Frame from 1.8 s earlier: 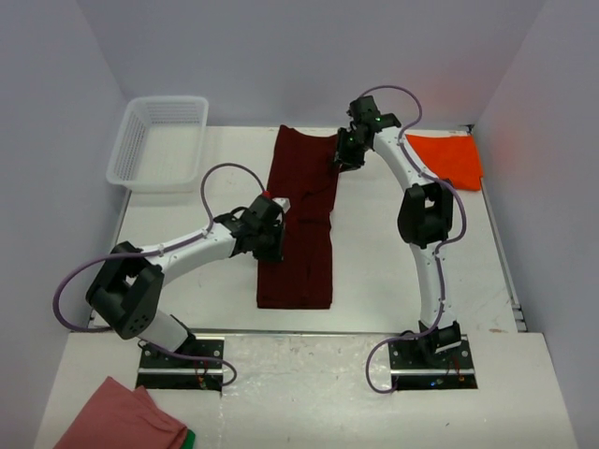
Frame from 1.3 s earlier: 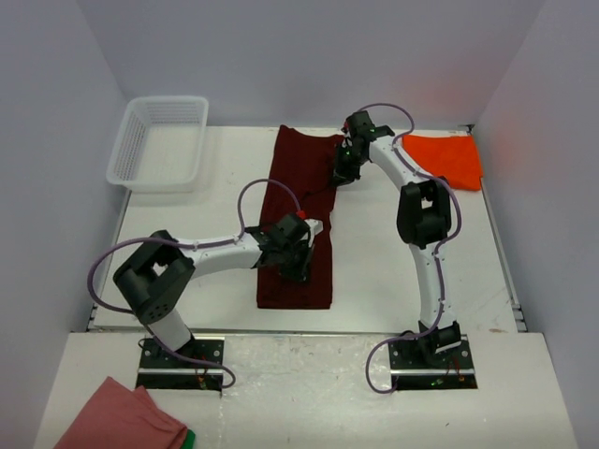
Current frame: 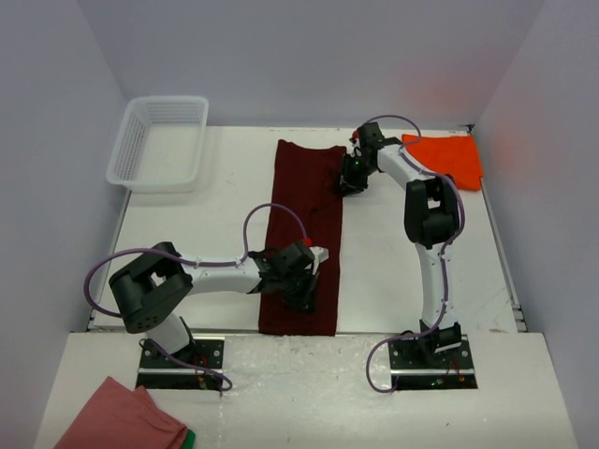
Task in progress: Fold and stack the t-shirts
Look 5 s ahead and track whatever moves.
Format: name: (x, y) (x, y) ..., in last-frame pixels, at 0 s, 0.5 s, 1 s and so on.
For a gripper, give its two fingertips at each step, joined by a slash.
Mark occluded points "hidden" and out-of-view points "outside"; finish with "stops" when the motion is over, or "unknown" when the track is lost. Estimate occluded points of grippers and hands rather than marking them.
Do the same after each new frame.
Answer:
robot's right gripper: (335, 193)/(342, 195) (339, 184)/(347, 186) (336, 185)/(344, 187) (332, 195)/(340, 197) (333, 193)/(338, 194) (333, 194)/(338, 195) (332, 196)/(336, 197) (335, 200)/(337, 201) (336, 202)/(336, 202) (334, 203)/(334, 203) (331, 211)/(342, 213)

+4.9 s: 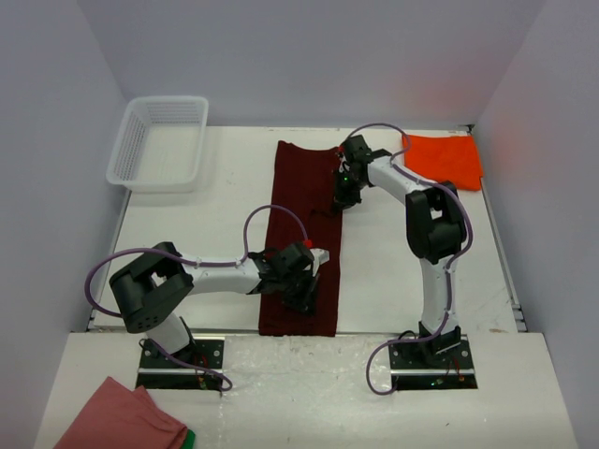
robot's left gripper: (314, 313)/(314, 313) (324, 283)/(324, 283) (300, 233)/(300, 233) (313, 206)/(313, 206) (309, 200)/(309, 200) (306, 205)/(306, 205) (308, 208)/(308, 208) (308, 208)/(308, 208) (310, 207)/(310, 207) (320, 219)/(320, 219) (320, 245)/(320, 245)
robot's right gripper: (332, 211)/(333, 211) (346, 205)/(363, 207) (366, 248)/(366, 248) (350, 272)/(350, 272) (326, 230)/(343, 232) (337, 177)/(348, 182) (340, 177)/(353, 183) (343, 183)/(355, 189) (343, 184)/(354, 190) (344, 183)/(356, 190) (347, 176)/(358, 183)

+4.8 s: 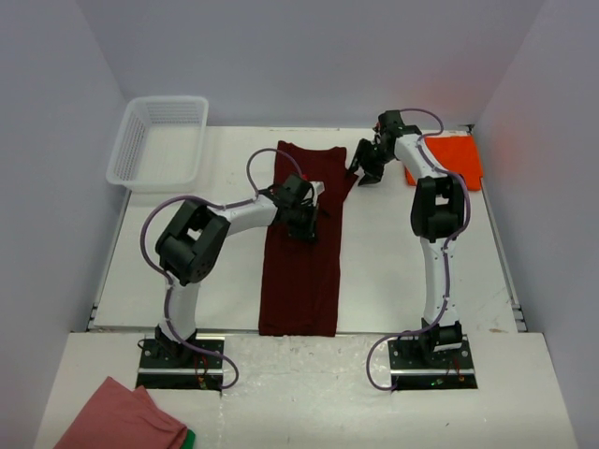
dark red t-shirt: (303, 239) (307, 243) (307, 243) (307, 243) (307, 243) (307, 246) (306, 248) (305, 251) stops
robot's left gripper: (317, 241)/(317, 241) (319, 249)/(319, 249) (316, 252)/(316, 252) (313, 255)/(313, 255) (312, 261)/(312, 261) (313, 269)/(313, 269) (312, 275)/(312, 275) stops
robot's right gripper: (346, 178)/(358, 184) (348, 176)/(360, 183) (354, 184)/(365, 191) (354, 183)/(365, 190) (354, 181)/(364, 188) (353, 185)/(363, 193) (354, 192)/(360, 196) (356, 197)/(356, 197) (351, 187)/(351, 187) (348, 184)/(348, 184) (342, 185)/(342, 185)

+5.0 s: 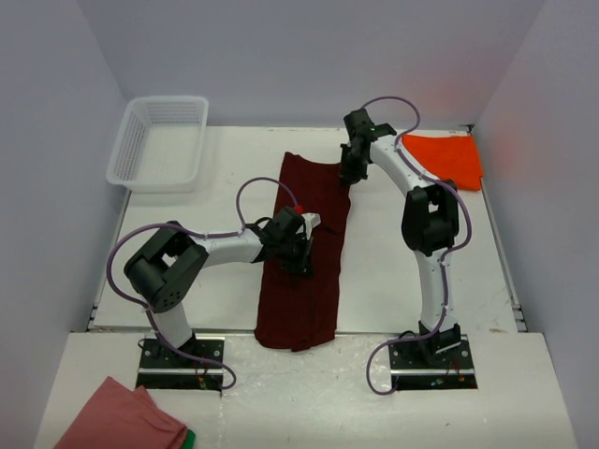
robot's left gripper: (312, 275)/(312, 275) (311, 274)/(311, 274) (310, 274)/(310, 274) (309, 273)/(309, 273) (309, 273)/(309, 273) (309, 273)/(309, 273) (309, 273)/(309, 273) (310, 272)/(310, 272) (316, 254)/(316, 254) (344, 200)/(344, 200) (331, 203)/(331, 203)
robot's right gripper: (343, 186)/(343, 186) (334, 185)/(335, 185) (321, 200)/(329, 201) (328, 197)/(341, 198) (340, 207)/(352, 207) (338, 204)/(350, 204) (335, 206)/(339, 206) (324, 215)/(332, 216) (335, 194)/(346, 195) (371, 211)/(371, 211) (384, 220)/(384, 220)

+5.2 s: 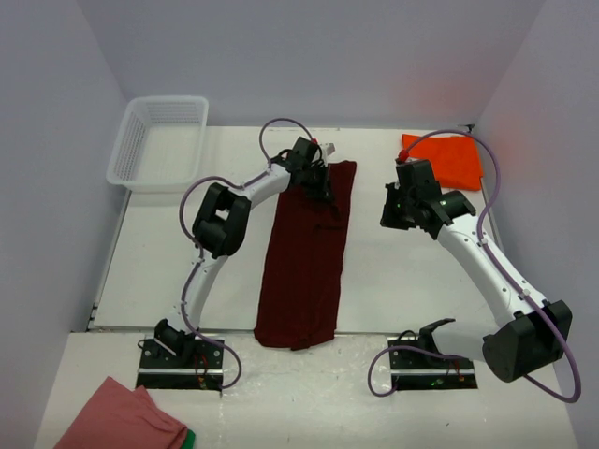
dark red t-shirt: (306, 253) (308, 243) (307, 228) (304, 223) stops
robot's left gripper: (333, 201)/(333, 201) (334, 187)/(334, 187) (321, 169)/(321, 169) (311, 159)/(316, 157) (301, 158)/(310, 157) (268, 236)/(279, 236) (259, 271)/(269, 270) (262, 289)/(272, 288) (267, 307)/(278, 305) (275, 303)/(283, 300) (281, 306)/(284, 305)
robot's right gripper: (382, 221)/(382, 221) (374, 233)/(374, 233) (355, 246)/(362, 247) (346, 266)/(358, 267) (347, 281)/(358, 284) (345, 288)/(356, 293) (344, 292)/(354, 296) (346, 299)/(347, 300) stops

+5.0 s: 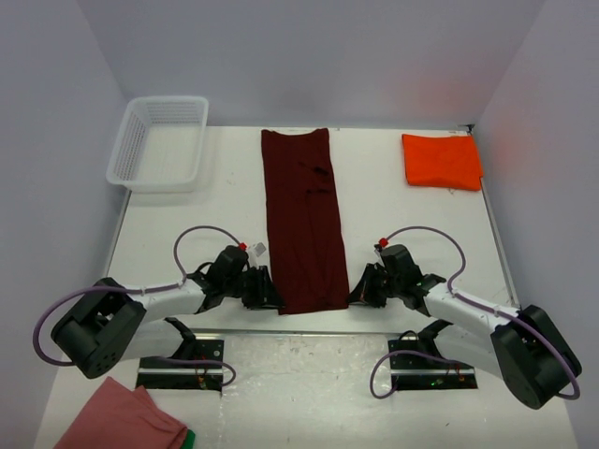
dark red t-shirt: (304, 223) (303, 228) (302, 233) (300, 229) (299, 219) (298, 207) (298, 200) (299, 197) stops
robot's left gripper: (280, 305)/(284, 304) (278, 313)/(278, 313) (271, 321)/(271, 321) (270, 323)/(270, 323) (278, 291)/(278, 291) (271, 241)/(271, 241) (274, 224)/(274, 224) (275, 208)/(275, 208) (272, 210)/(272, 210) (264, 203)/(271, 201) (298, 203)/(298, 203)
robot's right gripper: (345, 301)/(345, 301) (347, 305)/(347, 305) (352, 308)/(352, 308) (352, 308)/(352, 308) (342, 283)/(342, 283) (332, 231)/(332, 231) (330, 209)/(330, 209) (332, 197)/(332, 197) (331, 200)/(331, 200) (325, 190)/(338, 191) (338, 202)/(338, 202)

